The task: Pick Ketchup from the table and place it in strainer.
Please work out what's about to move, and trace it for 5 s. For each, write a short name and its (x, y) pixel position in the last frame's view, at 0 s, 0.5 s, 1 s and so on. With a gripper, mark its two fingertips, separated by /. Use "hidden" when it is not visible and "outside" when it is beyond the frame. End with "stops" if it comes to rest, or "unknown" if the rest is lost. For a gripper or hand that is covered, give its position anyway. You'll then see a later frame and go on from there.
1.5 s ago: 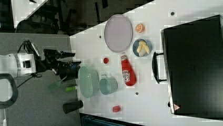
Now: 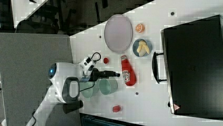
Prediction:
red ketchup bottle: (128, 71) (128, 72) (127, 72) (126, 73) (118, 71) (90, 68) (78, 73) (73, 81) (79, 81) (86, 81) (87, 81)
black robot gripper: (120, 75)/(114, 74) (125, 76)/(120, 75) (131, 76)/(125, 76) (135, 77)/(130, 76) (126, 75)/(121, 75) (98, 72)/(95, 73) (86, 77)/(83, 78) (80, 85)/(78, 85) (82, 85)/(79, 85) (84, 85)/(80, 86) (72, 77)/(73, 78)

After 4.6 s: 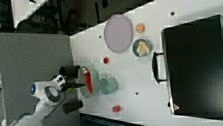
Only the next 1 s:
black robot gripper: (85, 85)/(80, 86) (67, 73)/(71, 75) (72, 63)/(79, 73)

